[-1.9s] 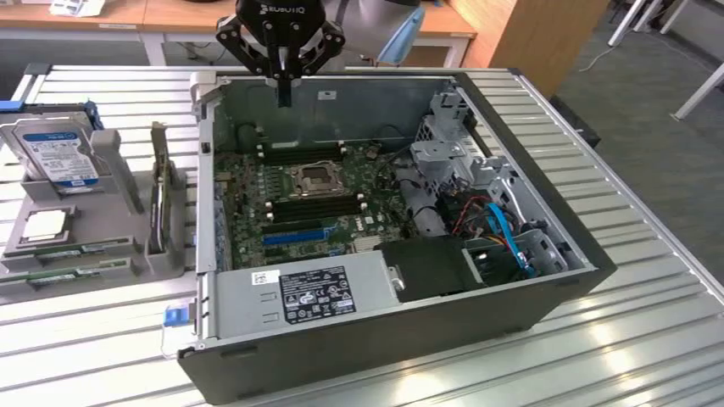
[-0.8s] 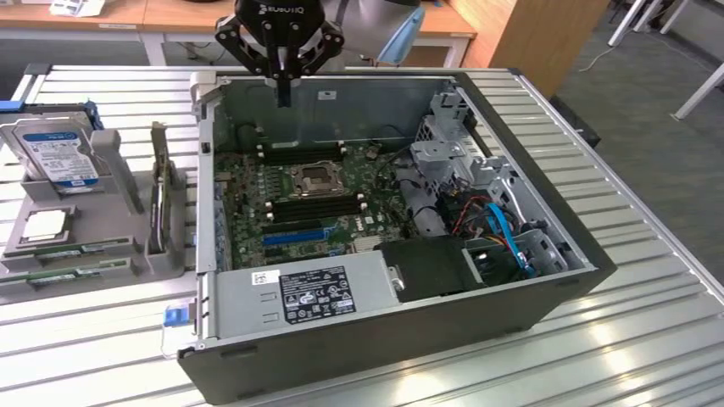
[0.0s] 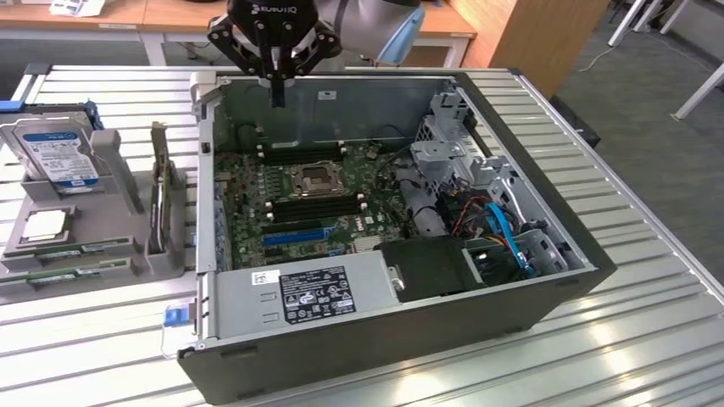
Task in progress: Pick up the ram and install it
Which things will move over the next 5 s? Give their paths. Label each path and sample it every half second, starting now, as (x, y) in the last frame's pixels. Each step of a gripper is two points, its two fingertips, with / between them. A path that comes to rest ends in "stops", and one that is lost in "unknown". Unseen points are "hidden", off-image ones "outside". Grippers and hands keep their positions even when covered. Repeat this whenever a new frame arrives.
black two-finger gripper: (275, 107)/(282, 107) (267, 107)/(274, 107) (260, 107)/(267, 107) (251, 107)/(258, 107) (241, 107)/(248, 107) (231, 107)/(237, 107) (219, 108)/(226, 108) (207, 109)/(214, 109) (192, 109)/(199, 109) (175, 110)/(183, 110) (157, 111)/(166, 111)

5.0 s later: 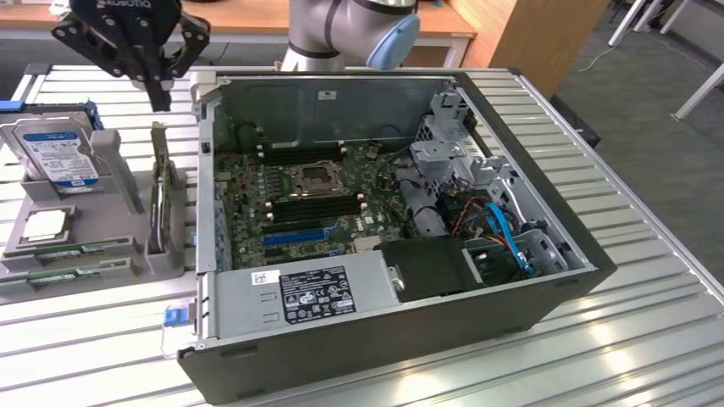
black two-finger gripper: (157, 111)/(166, 111) (139, 111)/(148, 111) (120, 112)/(129, 112) (102, 113)/(112, 112) (84, 114)/(94, 113) (65, 115)/(76, 114) (48, 116)/(58, 115) (31, 117)/(41, 116) (17, 118)/(28, 117) (14, 119)/(24, 118) (10, 121)/(21, 120)

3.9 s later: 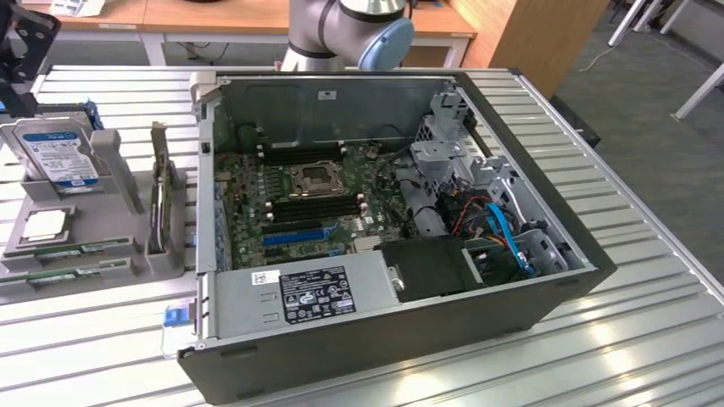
black two-finger gripper: (18, 118)/(28, 116) (15, 119)/(25, 118) (11, 121)/(21, 120) (8, 122)/(18, 121) stops

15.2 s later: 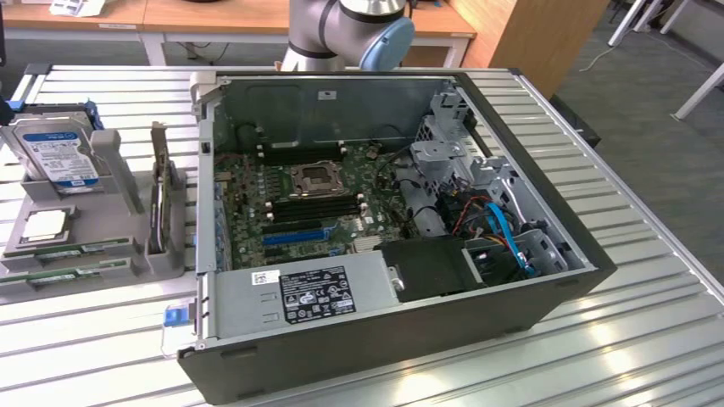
black two-finger gripper: (1, 125)/(3, 121) (1, 125)/(3, 121) (1, 125)/(3, 121) (1, 127)/(4, 119) (0, 129)/(5, 116) (0, 132)/(6, 113) (0, 137)/(9, 118) (2, 144)/(14, 125) (5, 150)/(18, 132) (9, 156)/(22, 139) (14, 164)/(26, 147)

